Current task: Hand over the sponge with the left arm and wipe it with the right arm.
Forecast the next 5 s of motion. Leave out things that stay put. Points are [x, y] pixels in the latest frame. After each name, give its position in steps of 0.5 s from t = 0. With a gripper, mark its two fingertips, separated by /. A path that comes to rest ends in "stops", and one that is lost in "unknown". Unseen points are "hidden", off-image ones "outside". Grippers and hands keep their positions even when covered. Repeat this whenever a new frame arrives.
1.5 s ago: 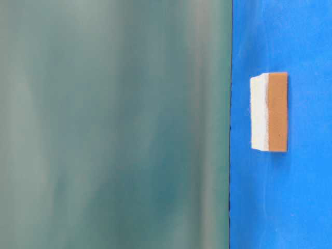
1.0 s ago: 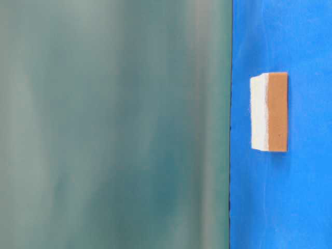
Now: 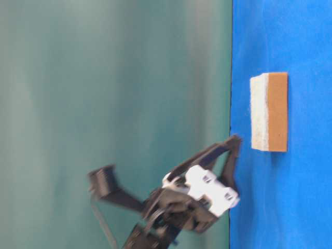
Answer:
orange and white sponge: [269, 112] [268, 114] [267, 117] [241, 123] [215, 135] [215, 141] [215, 141] [215, 141] [217, 143] [220, 140] [224, 131]
left gripper: [240, 137]/[224, 144] [255, 136]/[243, 140] [270, 134]/[262, 136] [253, 140]/[247, 141] [231, 155]/[226, 155] [232, 163]/[227, 162] [232, 163]/[227, 162] [232, 163]/[227, 162] [232, 164]/[227, 162] [219, 175]/[213, 172] [187, 200]/[181, 196]
right gripper: outside outside outside outside outside outside outside [203, 119]/[196, 121] [218, 128]/[213, 128] [217, 125]/[214, 124] [221, 115]/[216, 115]

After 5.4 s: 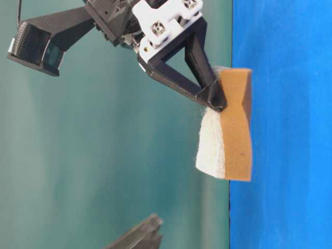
orange and white sponge: [227, 125] [274, 122] [321, 120] [291, 113] [272, 109] [292, 117] [325, 122] [290, 105] [266, 98] [303, 113] [324, 116]
left gripper: [162, 220]/[156, 216] [157, 226]/[150, 221] [153, 232]/[145, 226] stops
right gripper: [224, 108]/[218, 108] [273, 107]/[268, 107] [323, 106]/[318, 106] [289, 101]/[284, 101] [270, 99]/[265, 98] [303, 101]/[293, 99] [331, 96]/[331, 94] [287, 94]/[281, 93] [264, 89]/[259, 89] [305, 92]/[303, 91] [327, 93]/[324, 92]

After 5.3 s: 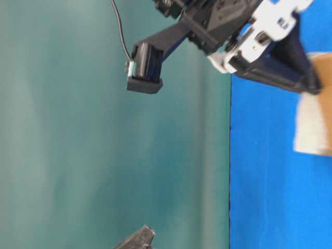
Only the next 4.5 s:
orange and white sponge: [319, 105] [310, 104] [302, 104] [297, 103] stops
right gripper: [319, 91]/[310, 91] [312, 91]/[300, 93] [306, 91]/[289, 94] [292, 92]/[271, 95] [242, 88]/[221, 91] [176, 66]/[163, 71] [150, 30]/[141, 41] [134, 9]/[128, 22] outside outside

